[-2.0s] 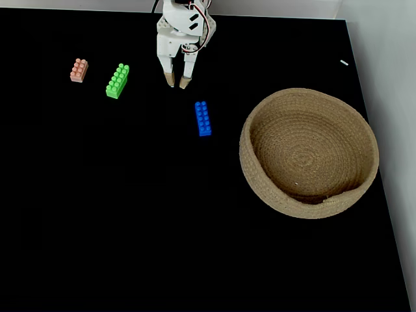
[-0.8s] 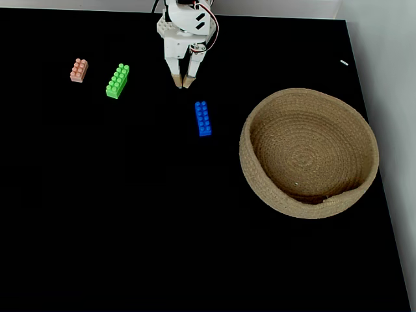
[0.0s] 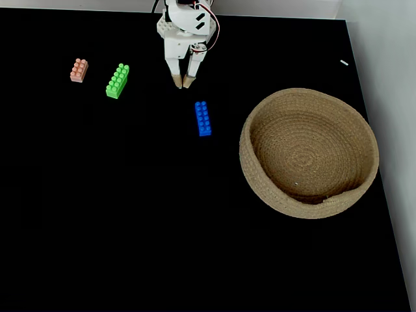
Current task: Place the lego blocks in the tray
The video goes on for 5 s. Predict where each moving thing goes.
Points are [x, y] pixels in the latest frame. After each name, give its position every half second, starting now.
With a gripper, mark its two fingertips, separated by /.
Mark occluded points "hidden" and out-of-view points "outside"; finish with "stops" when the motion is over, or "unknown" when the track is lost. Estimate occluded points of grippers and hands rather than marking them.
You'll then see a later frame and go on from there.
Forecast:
green lego block: [118, 81] [118, 81] [118, 81] [118, 81] [119, 82] [121, 84] [124, 87] [186, 101] [262, 119] [322, 168] [326, 163]
white robot gripper: [180, 88]/[185, 88] [174, 92]/[190, 94] [134, 69]/[156, 79] [112, 64]/[139, 77] [109, 69]/[136, 82] [113, 77]/[135, 87] [116, 84]/[135, 93] [178, 100]/[197, 102] [253, 118]/[275, 113] [272, 123]/[320, 101] [202, 99]/[249, 89]

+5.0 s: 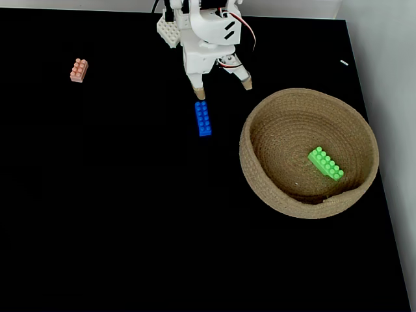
blue lego block: [203, 118] [203, 118] [203, 118] [200, 119] [206, 109] [257, 112] [286, 140] [291, 148] stops
white robot gripper: [202, 99]/[249, 89] [179, 111]/[222, 105] [180, 123]/[215, 119] [190, 130]/[211, 129] [199, 121]/[218, 120] [251, 125]/[272, 122] [284, 135]/[316, 125] [213, 111]/[246, 111] [118, 79]/[148, 92] [60, 62]/[87, 80] [58, 65]/[81, 79]

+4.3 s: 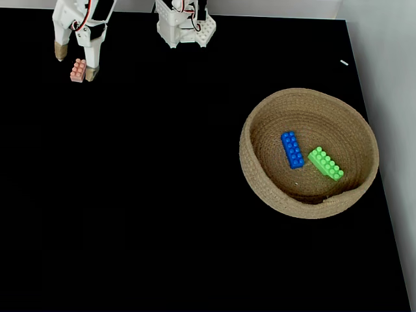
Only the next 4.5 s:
pink lego block: [79, 70] [74, 71] [68, 71] [62, 76] [86, 99] [206, 112] [256, 122] [307, 131] stops
white robot gripper: [60, 60]/[89, 81] [59, 64]/[83, 80] [58, 67]/[77, 79] [55, 73]/[71, 83] [79, 97]/[96, 105] [196, 113]/[217, 114] [224, 115]/[253, 112] [252, 117]/[289, 111] [168, 97]/[174, 97] [168, 98]/[174, 98]

